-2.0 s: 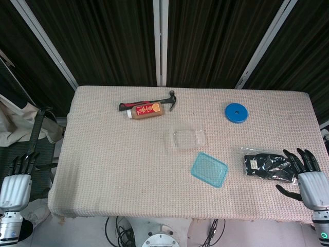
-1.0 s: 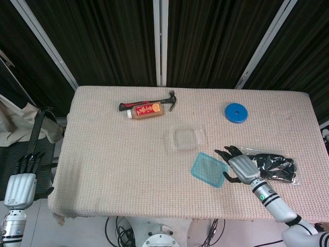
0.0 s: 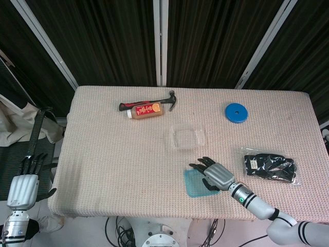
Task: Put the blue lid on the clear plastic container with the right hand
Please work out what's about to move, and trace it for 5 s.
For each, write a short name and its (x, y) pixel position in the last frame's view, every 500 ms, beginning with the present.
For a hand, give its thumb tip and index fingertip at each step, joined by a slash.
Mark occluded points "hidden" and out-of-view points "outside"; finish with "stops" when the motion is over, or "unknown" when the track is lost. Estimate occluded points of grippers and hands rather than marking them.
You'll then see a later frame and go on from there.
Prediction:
translucent blue rectangular lid: (201, 182) (199, 186) (199, 186) (198, 185) (199, 183) (202, 157) (191, 139) (184, 136) (186, 135) stops
right robot hand: (203, 179)/(189, 165) (209, 200)/(191, 171) (206, 199)/(187, 171) (206, 199)/(188, 171) (205, 197)/(189, 168) (206, 173)/(190, 141) (194, 153)/(181, 123) (187, 149)/(173, 120) (188, 148)/(175, 119) (189, 148)/(176, 119) (190, 147)/(177, 118)

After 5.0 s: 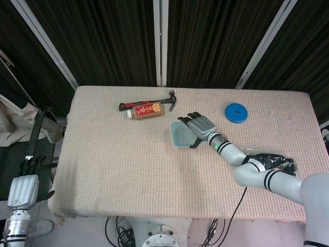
right robot hand: (190, 147)/(177, 118) (189, 147)/(177, 118) (190, 149)/(176, 121) (188, 153)/(172, 125) (186, 155)/(171, 127) (189, 159)/(173, 130) (192, 170)/(174, 143) (192, 168)/(175, 140) (189, 161)/(172, 132) (188, 159)/(171, 132) (190, 157)/(174, 129)

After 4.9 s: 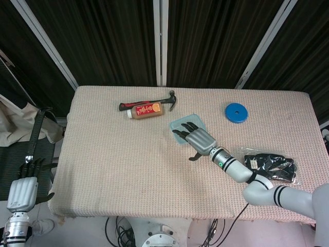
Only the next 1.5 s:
right robot hand: (189, 159)/(172, 131) (195, 151)/(182, 122) (199, 146)/(189, 116) (201, 146)/(190, 116)

